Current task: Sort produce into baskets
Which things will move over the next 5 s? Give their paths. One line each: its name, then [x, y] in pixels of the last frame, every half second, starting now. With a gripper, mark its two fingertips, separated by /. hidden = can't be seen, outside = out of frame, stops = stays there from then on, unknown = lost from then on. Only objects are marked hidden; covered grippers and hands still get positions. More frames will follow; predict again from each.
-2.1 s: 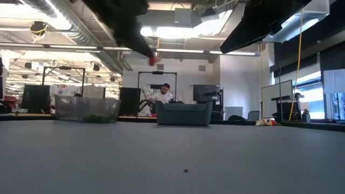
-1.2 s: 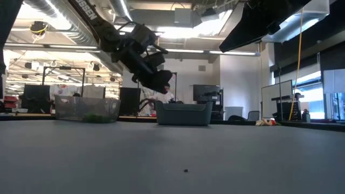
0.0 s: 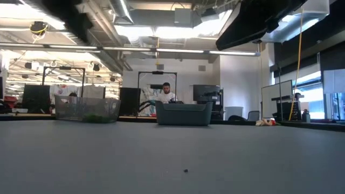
pale green produce piece: hidden hidden hidden hidden hidden hidden [74, 75] [140, 66] [162, 78] hidden hidden
robot's left gripper: [91, 44]/[85, 37] outside outside outside outside outside [79, 72]/[77, 73] [146, 62]/[146, 62] [163, 76]/[164, 76] [164, 89]/[167, 90] [161, 70]/[165, 71]

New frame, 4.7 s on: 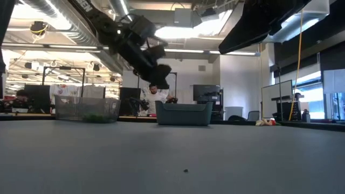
long green vegetable: hidden hidden hidden hidden hidden hidden hidden hidden [36, 67] [140, 21] [197, 4]
robot's left gripper: [164, 85]/[168, 87] [152, 57]/[155, 57] [90, 43]/[85, 34] outside outside outside outside outside [41, 68]/[37, 67] [153, 6]/[152, 4] outside
robot's right gripper: [219, 51]/[220, 54] [219, 50]/[220, 53] [218, 48]/[219, 53] [219, 48]/[219, 53] [219, 48]/[219, 53] [219, 48]/[219, 53] [220, 48]/[220, 53] [220, 48]/[220, 53] [219, 47]/[219, 52] [207, 27]/[208, 35] [198, 6]/[198, 17]

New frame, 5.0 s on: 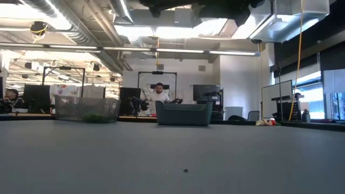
long green vegetable: [197, 4] [202, 6] [226, 5] [313, 9] hidden hidden hidden hidden hidden hidden hidden
robot's left gripper: outside outside [196, 10]/[198, 4] [188, 29]/[188, 25] [188, 32]/[189, 27] [188, 33]/[189, 28] [188, 33]/[189, 28] [183, 45]/[185, 42] [180, 55]/[181, 54] [178, 61]/[180, 61] [176, 64]/[179, 64]
robot's right gripper: [198, 6]/[198, 17] [198, 12]/[198, 13] [216, 18]/[216, 18] [321, 37]/[320, 38] outside outside outside [294, 67]/[302, 67] [266, 80]/[276, 76] [253, 89]/[261, 87] [260, 109]/[267, 107]

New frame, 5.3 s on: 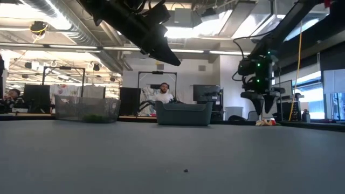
robot's left gripper: [176, 63]/[179, 64] [176, 64]/[178, 65] [176, 64]/[178, 65] [176, 64]/[178, 65] [176, 64]/[178, 65] [176, 64]/[178, 65] [176, 64]/[178, 65] [175, 65]/[178, 66] [181, 64]/[184, 65] [183, 62]/[187, 62] [183, 62]/[186, 63]
robot's right gripper: [260, 114]/[267, 112] [258, 118]/[266, 117] [261, 119]/[268, 118] [249, 116]/[257, 116] [252, 118]/[259, 116] [252, 119]/[259, 117] [253, 119]/[258, 116] [254, 108]/[260, 106] [254, 124]/[264, 123] [246, 120]/[256, 120] [252, 119]/[260, 118]

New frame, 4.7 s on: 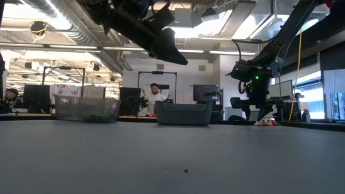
beige produce piece: [258, 123] [258, 123] [256, 123] [254, 122] [237, 112] [210, 95] hidden hidden hidden hidden hidden
robot's right gripper: [247, 120]/[257, 120] [254, 119]/[261, 118] [252, 126]/[258, 124] [256, 126]/[256, 126] [235, 110]/[236, 109] [209, 95]/[210, 96] [195, 98]/[196, 98] [195, 99]/[201, 101] [242, 95]/[248, 91] [262, 108]/[269, 104] [260, 119]/[268, 115]

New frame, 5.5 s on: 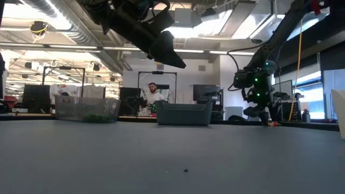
peach-coloured produce piece: [270, 123] [268, 123] [266, 123] [255, 112] [229, 96] [201, 82] [192, 91] hidden hidden hidden hidden
red produce piece: [274, 123] [273, 123] [272, 123] [264, 123] stops
robot's right gripper: [266, 124]/[273, 120] [263, 127]/[269, 123] [263, 126]/[265, 126] [254, 115]/[256, 114] [228, 99]/[229, 99] [197, 79]/[198, 80] [190, 98]/[192, 98] [189, 98]/[193, 99] [214, 88]/[218, 87] [250, 101]/[255, 99] [256, 110]/[262, 109]

